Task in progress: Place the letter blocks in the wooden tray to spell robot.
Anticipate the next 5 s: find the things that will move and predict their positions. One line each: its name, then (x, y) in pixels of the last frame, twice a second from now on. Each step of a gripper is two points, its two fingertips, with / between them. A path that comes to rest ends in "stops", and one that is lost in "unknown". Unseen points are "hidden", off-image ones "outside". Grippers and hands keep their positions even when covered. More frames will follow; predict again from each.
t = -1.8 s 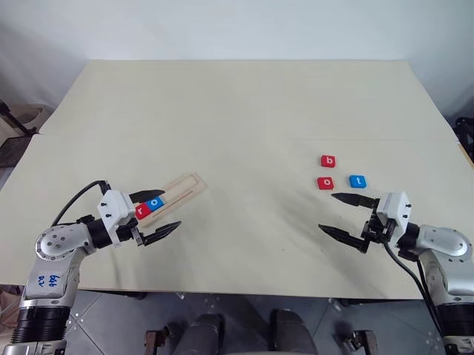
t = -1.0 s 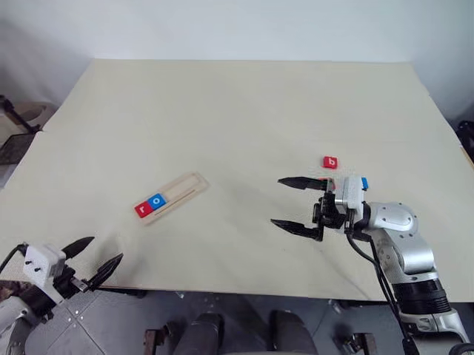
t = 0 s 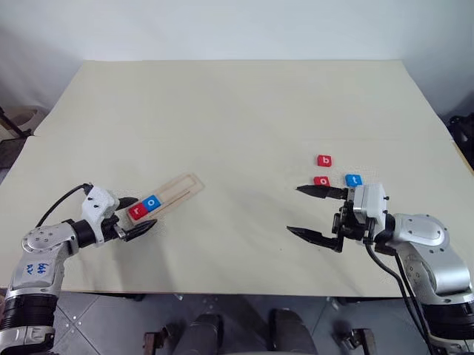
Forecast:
wooden tray: (166, 200) (214, 203) (259, 212) (273, 215) stops
red letter r block: (139, 212) (186, 209) (229, 210) (244, 211) stops
blue letter o block: (152, 203) (200, 204) (244, 209) (259, 211) (256, 211) stops
red letter b block: (327, 161) (327, 161) (327, 161) (327, 161) (327, 161) (327, 161) (327, 161) (327, 161) (327, 161) (322, 159) (330, 181)
left gripper: (139, 199)/(158, 220) (190, 196)/(199, 222) (237, 198)/(239, 226) (251, 199)/(251, 227) (226, 188)/(229, 219) (200, 182)/(209, 214) (203, 181)/(214, 213) (213, 180)/(223, 212) (213, 177)/(224, 209) (213, 177)/(226, 209) (216, 179)/(227, 212)
right gripper: (295, 189)/(287, 227) (324, 200)/(310, 236) (353, 219)/(336, 252) (361, 228)/(339, 260) (393, 224)/(364, 249) (415, 218)/(383, 238) (392, 195)/(361, 209) (364, 171)/(334, 182) (353, 155)/(327, 166) (328, 156)/(310, 160) (336, 178)/(320, 183)

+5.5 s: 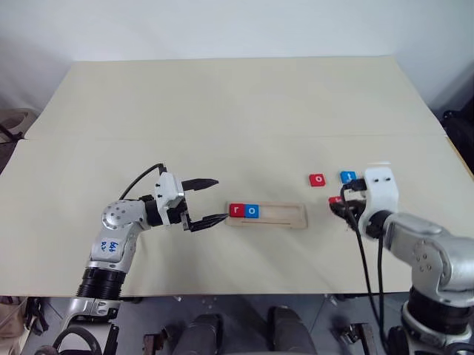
red letter b block: (337, 203) (334, 215) (335, 217) (335, 217) (335, 214) (322, 211) (299, 212) (276, 212) (272, 212) stops
left gripper: (219, 182)/(229, 214) (217, 183)/(226, 216) (214, 186)/(223, 219) (216, 190)/(223, 225) (218, 192)/(226, 229) stops
right gripper: (344, 200)/(330, 206) (351, 208)/(327, 218) (382, 222)/(360, 243) (368, 211)/(358, 240) (340, 201)/(337, 222) (322, 202)/(320, 219) (299, 199)/(298, 221) (276, 197)/(275, 222) (280, 202)/(279, 224) (280, 209)/(280, 217) (280, 210)/(280, 212)

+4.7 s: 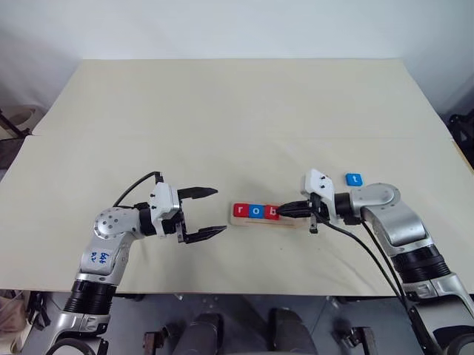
right gripper: (276, 210)/(276, 212) (282, 210)/(282, 212) (278, 211)/(278, 213) (300, 208)/(297, 213) (380, 211)/(360, 227) (401, 209)/(371, 225) (380, 182)/(351, 196) (364, 178)/(335, 188) (358, 170)/(330, 180) (327, 177)/(304, 184) (333, 185)/(317, 190)

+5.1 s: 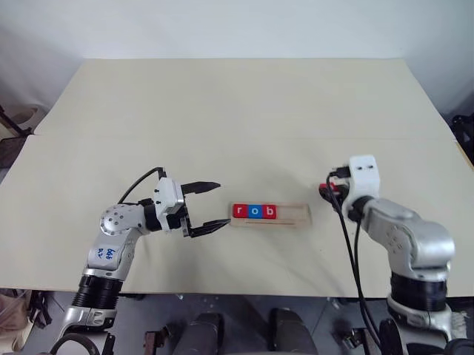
red letter o block: (327, 189) (331, 218) (332, 219) (332, 219) (322, 212) (313, 204) (287, 209) (285, 210) stops
left gripper: (221, 185)/(230, 220) (225, 189)/(233, 224) (225, 189)/(233, 224) (221, 190)/(229, 225) (222, 192)/(230, 227) (223, 193)/(231, 230) (222, 193)/(231, 229) (221, 193)/(231, 229) (221, 192)/(231, 229) (225, 191)/(233, 227) (229, 188)/(236, 224)
right gripper: (335, 186)/(319, 191) (342, 214)/(324, 221) (366, 210)/(342, 230) (373, 209)/(363, 240) (348, 203)/(341, 228) (323, 196)/(320, 215) (290, 200)/(290, 217) (302, 194)/(301, 218) (313, 187)/(311, 219) (380, 211)/(366, 228) (395, 204)/(365, 217)

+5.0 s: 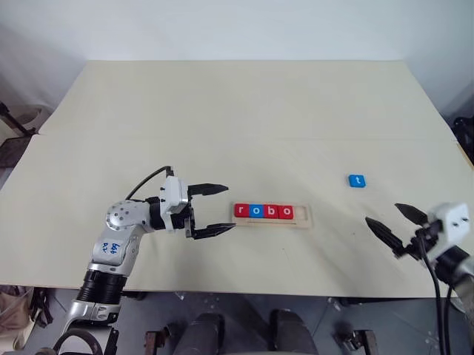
blue letter t block: (355, 180) hidden hidden hidden hidden (337, 217) (335, 215) (320, 209) (298, 211) stops
left gripper: (229, 188)/(236, 224) (229, 189)/(236, 224) (228, 190)/(237, 226) (228, 191)/(237, 227) (226, 192)/(234, 227) (221, 191)/(230, 226) (220, 190)/(231, 226) (219, 190)/(230, 226) (219, 190)/(230, 225) (218, 189)/(229, 224) (211, 190)/(223, 224)
right gripper: (395, 204)/(365, 217) (378, 199)/(353, 207) (361, 203)/(342, 208) (344, 206)/(330, 208) (350, 204)/(339, 219) (361, 199)/(355, 229) (328, 207)/(327, 232) (315, 200)/(314, 216) (291, 201)/(292, 218) (294, 197)/(294, 219) (316, 194)/(314, 219)

